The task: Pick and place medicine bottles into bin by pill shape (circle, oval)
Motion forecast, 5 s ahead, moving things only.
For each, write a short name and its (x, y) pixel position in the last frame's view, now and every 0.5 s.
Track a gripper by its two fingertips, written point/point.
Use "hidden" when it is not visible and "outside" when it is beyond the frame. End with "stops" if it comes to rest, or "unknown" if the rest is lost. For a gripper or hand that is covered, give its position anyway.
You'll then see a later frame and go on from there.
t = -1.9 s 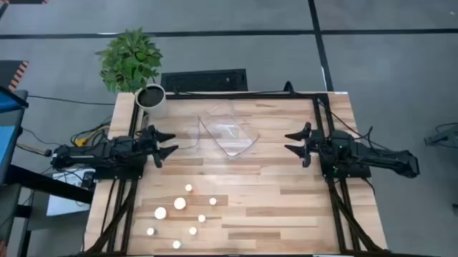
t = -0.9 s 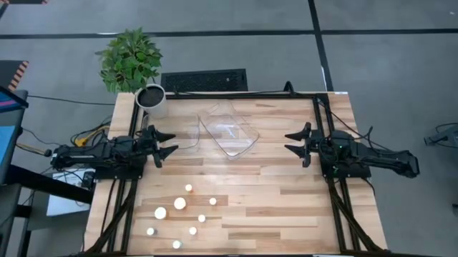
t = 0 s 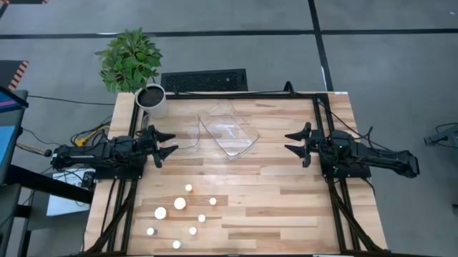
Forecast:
robot's left gripper: (176, 136)/(179, 146) (176, 136)/(179, 146) (176, 135)/(179, 145) (171, 127)/(172, 138) (186, 138)/(187, 150) (186, 171)/(187, 183) (178, 188)/(180, 202) (179, 186)/(180, 202) (181, 193)/(181, 209) stops
robot's right gripper: (284, 146)/(285, 137) (284, 145)/(285, 137) (285, 144)/(285, 137) (290, 137)/(290, 128) (293, 135)/(293, 126) (291, 137)/(292, 128) (291, 138)/(291, 129) (290, 139)/(290, 130) stops

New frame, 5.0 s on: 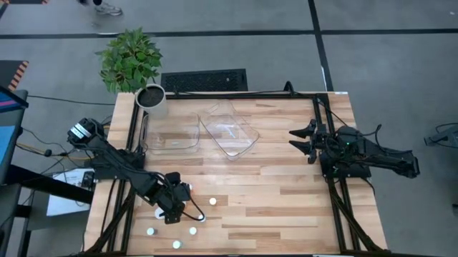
robot's left gripper: (183, 193)/(184, 209) (183, 196)/(182, 213) (183, 195)/(182, 210) (183, 195)/(182, 209) (183, 196)/(183, 206) (178, 188)/(178, 198) (178, 150)/(183, 161) (173, 113)/(182, 119) (179, 115)/(188, 120) (177, 117)/(186, 121) (179, 121)/(188, 124)

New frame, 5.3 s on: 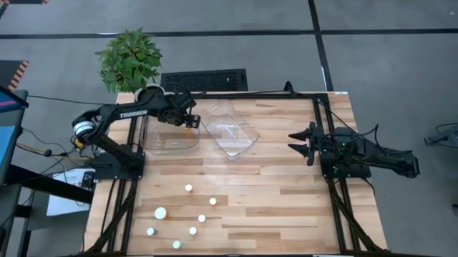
robot's left gripper: (181, 121)/(190, 123) (184, 125)/(193, 127) (184, 123)/(195, 126) (181, 119)/(193, 122) (172, 125)/(183, 130) (186, 158)/(192, 168) (187, 181)/(191, 195) stops

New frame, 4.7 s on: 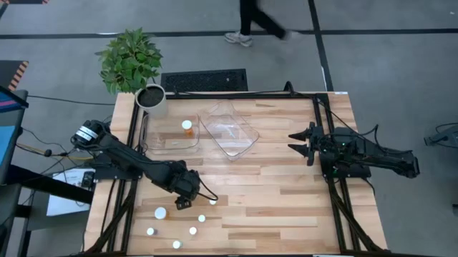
robot's left gripper: (188, 180)/(191, 195) (189, 181)/(190, 193) (189, 181)/(190, 192) (189, 183)/(189, 190) (189, 184)/(189, 189) (191, 185)/(192, 190) (188, 170)/(191, 176) (184, 134)/(188, 138) (184, 123)/(189, 126) (184, 131)/(188, 134) (186, 132)/(191, 135)

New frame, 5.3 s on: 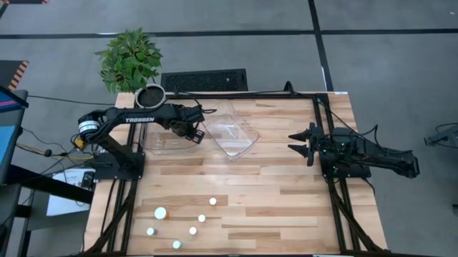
robot's left gripper: (186, 133)/(191, 135) (186, 133)/(191, 135) (186, 134)/(190, 136) (186, 134)/(191, 136) (186, 135)/(191, 137) (184, 133)/(194, 137) (180, 131)/(190, 135) (178, 138)/(186, 143) (175, 177)/(182, 185) (159, 206)/(166, 216) (157, 207)/(165, 219)

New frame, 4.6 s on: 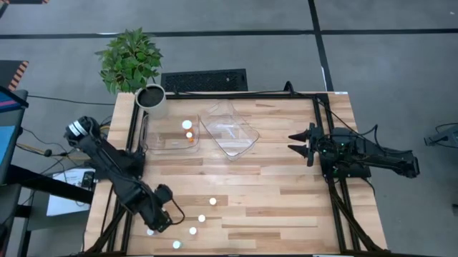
robot's left gripper: (158, 209)/(165, 219) (156, 207)/(165, 219) (157, 205)/(165, 218) (157, 207)/(164, 218) (159, 209)/(164, 217) (161, 206)/(167, 214) (169, 192)/(174, 200) (172, 154)/(179, 162) (171, 125)/(178, 132) (167, 121)/(175, 127) (166, 124)/(174, 128)

